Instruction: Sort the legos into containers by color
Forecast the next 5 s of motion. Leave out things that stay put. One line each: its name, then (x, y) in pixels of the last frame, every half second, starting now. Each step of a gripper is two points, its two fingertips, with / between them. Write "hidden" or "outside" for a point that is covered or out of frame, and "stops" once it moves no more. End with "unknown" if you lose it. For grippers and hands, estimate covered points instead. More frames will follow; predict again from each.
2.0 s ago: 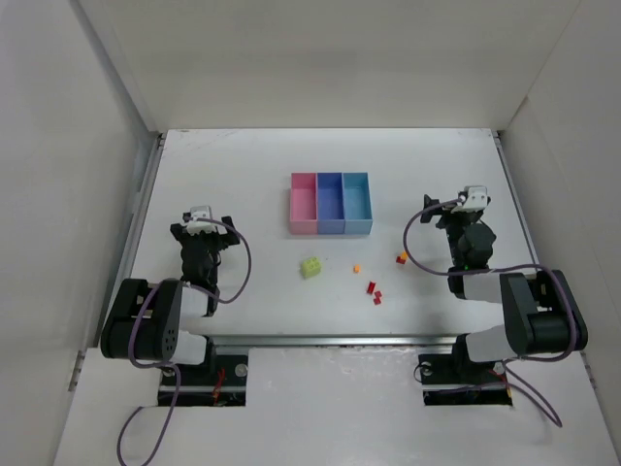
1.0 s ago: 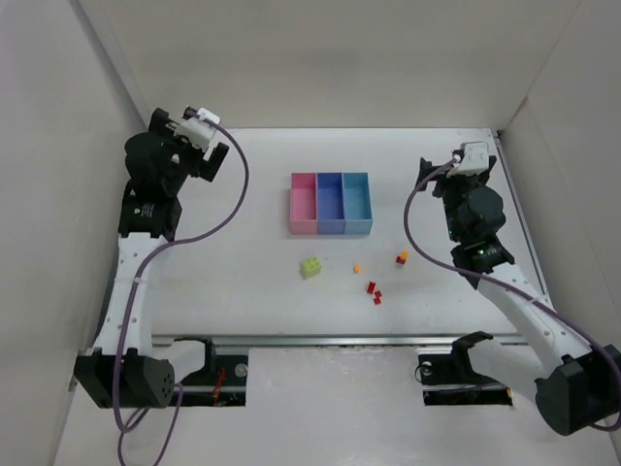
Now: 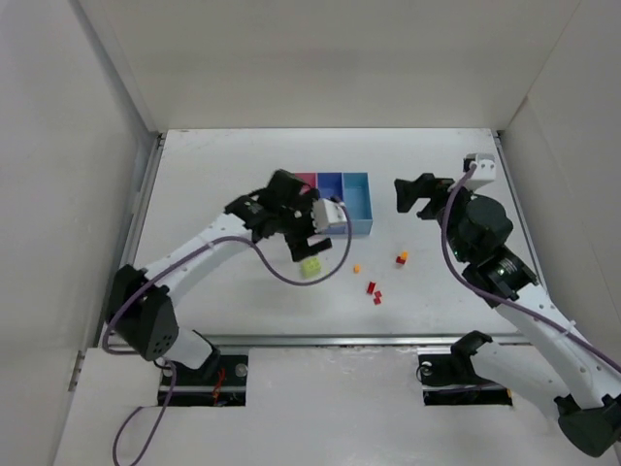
lime green lego brick: (311, 270) (311, 270) hidden (313, 264) (323, 205) (333, 179) (338, 178) (338, 181) (362, 181) (357, 158) hidden
lime green lego brick: (310, 265) hidden hidden hidden (320, 177) (326, 174) (330, 174) (329, 177) (313, 175) (294, 167) (292, 177)
robot's left gripper: (309, 219)/(317, 253) (311, 243)/(321, 271) (310, 249)/(320, 273) (311, 259)/(315, 268) (320, 180)/(326, 188) (333, 171)/(335, 176) (332, 170)/(334, 175) (333, 173)/(334, 179) (315, 170)/(319, 175) (289, 164)/(298, 168) (287, 171)/(296, 175)
robot's right gripper: (398, 178)/(432, 179) (394, 207)/(426, 208) (404, 208)/(436, 211) (403, 211)/(435, 212) (351, 223)/(376, 208) (334, 193)/(345, 178) (330, 187)/(330, 179) (332, 187)/(333, 182) (357, 183)/(360, 178) (355, 157)/(365, 158) (357, 200)/(368, 199)

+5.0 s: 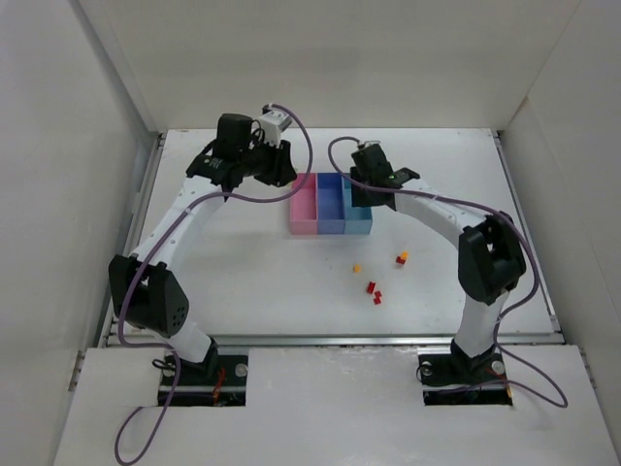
lime green lego brick: (292, 178) (292, 178) hidden hidden hidden hidden hidden (357, 198) stops
robot's left gripper: (287, 171)/(296, 175) (287, 171)/(297, 176) (338, 165)/(346, 171) (358, 185)/(366, 189) (355, 185)/(367, 190) (349, 188)/(369, 196) (348, 190)/(369, 197) (348, 179)/(370, 188) (313, 145)/(336, 152) (314, 162)/(336, 170) (314, 163)/(336, 170)
robot's right gripper: (357, 200)/(368, 199) (352, 200)/(377, 198) (423, 163)/(452, 172) (435, 175)/(465, 186) (441, 176)/(471, 188) (440, 179)/(470, 190) (438, 180)/(469, 191) (428, 197)/(457, 204) (401, 249)/(422, 251) (399, 258)/(413, 259) (398, 253)/(406, 254)

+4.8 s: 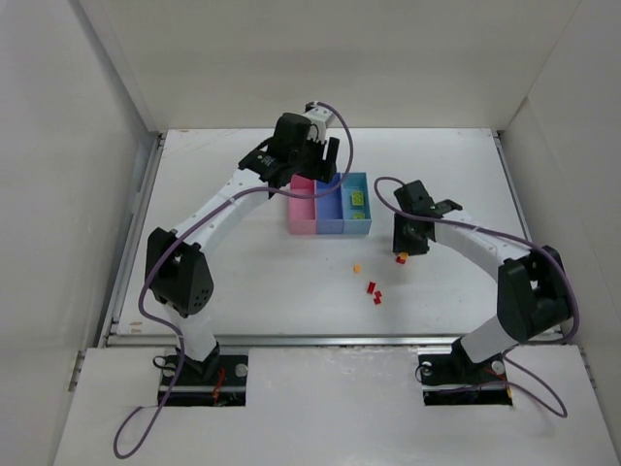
red lego brick: (401, 260) (392, 230) (383, 200) (365, 194) hidden hidden hidden hidden hidden hidden hidden
small orange lego piece: (404, 255) hidden hidden hidden hidden hidden (359, 249) (357, 248) (352, 249) stops
robot's left gripper: (314, 163)/(336, 170) (317, 164)/(337, 171) (329, 181)/(340, 209) (355, 180)/(357, 217) (357, 184)/(357, 210) (357, 192)/(357, 208) (355, 195)/(355, 203) (346, 193)/(347, 200) (309, 183)/(312, 189) (283, 193)/(288, 199) (281, 192)/(286, 197)
robot's right gripper: (397, 253)/(408, 254) (402, 252)/(404, 252) (396, 195)/(400, 195) (370, 193)/(373, 193) (361, 198)/(363, 198) (360, 199)/(362, 199) (358, 198)/(361, 199) (364, 198)/(367, 198) (360, 201)/(363, 201) (327, 186)/(330, 186) (322, 191)/(336, 190)

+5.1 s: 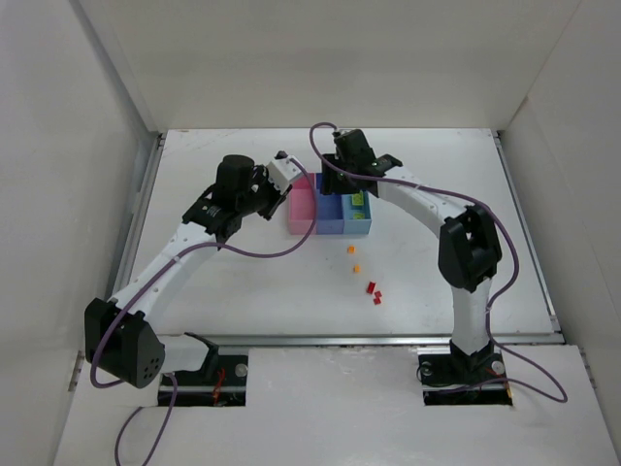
robot's right gripper: (322, 190)/(337, 190) (329, 191)/(334, 191) (329, 198)/(332, 197) (326, 204)/(338, 200) (318, 206)/(345, 198) (336, 208)/(361, 199) (339, 254)/(362, 249) (340, 254)/(357, 251) (346, 245)/(354, 245) (348, 249)/(352, 248) (338, 230)/(342, 229)

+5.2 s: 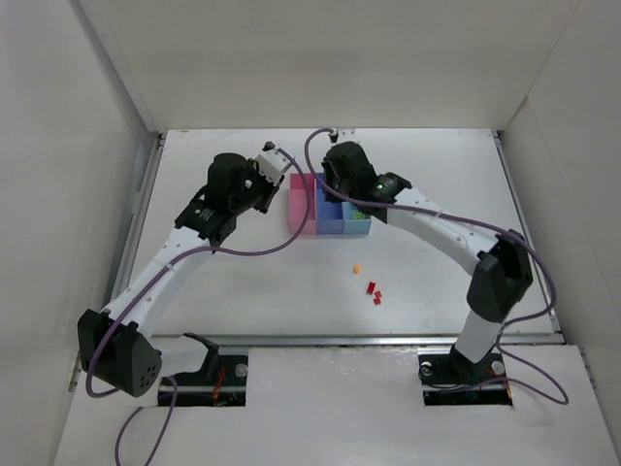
robot's right gripper: (326, 188)/(330, 187) (322, 195)/(342, 192) (322, 193)/(342, 189) (330, 202)/(349, 196) (337, 209)/(355, 202) (334, 206)/(353, 199) (348, 204)/(368, 198) (353, 268)/(370, 264) (351, 271)/(360, 269) (344, 245)/(347, 244) (328, 179)/(336, 177)

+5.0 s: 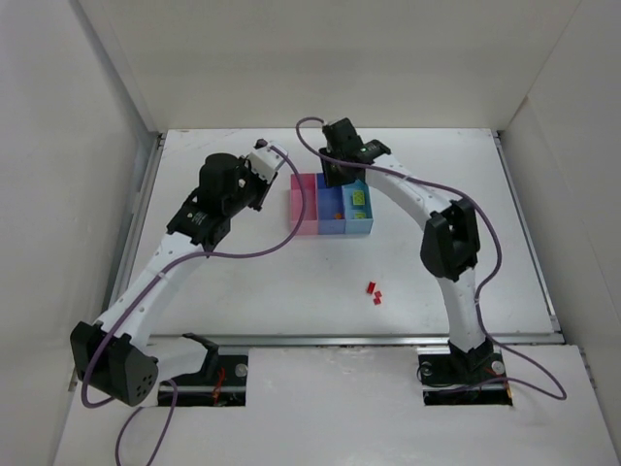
robot's left gripper: (265, 177)/(271, 182) (264, 176)/(270, 181) (285, 192)/(289, 197) (326, 246)/(327, 252) (323, 270)/(323, 276) (325, 272)/(326, 285) (313, 263)/(315, 279) (319, 268)/(325, 284) (324, 269)/(330, 278) (326, 271)/(329, 275) (322, 217)/(323, 225)
robot's right gripper: (328, 183)/(337, 182) (333, 190)/(345, 187) (369, 203)/(389, 199) (376, 227)/(394, 223) (379, 226)/(398, 222) (381, 225)/(399, 221) (382, 227)/(400, 223) (385, 227)/(404, 224) (386, 232)/(406, 229) (388, 232)/(407, 229) (383, 212)/(401, 211)

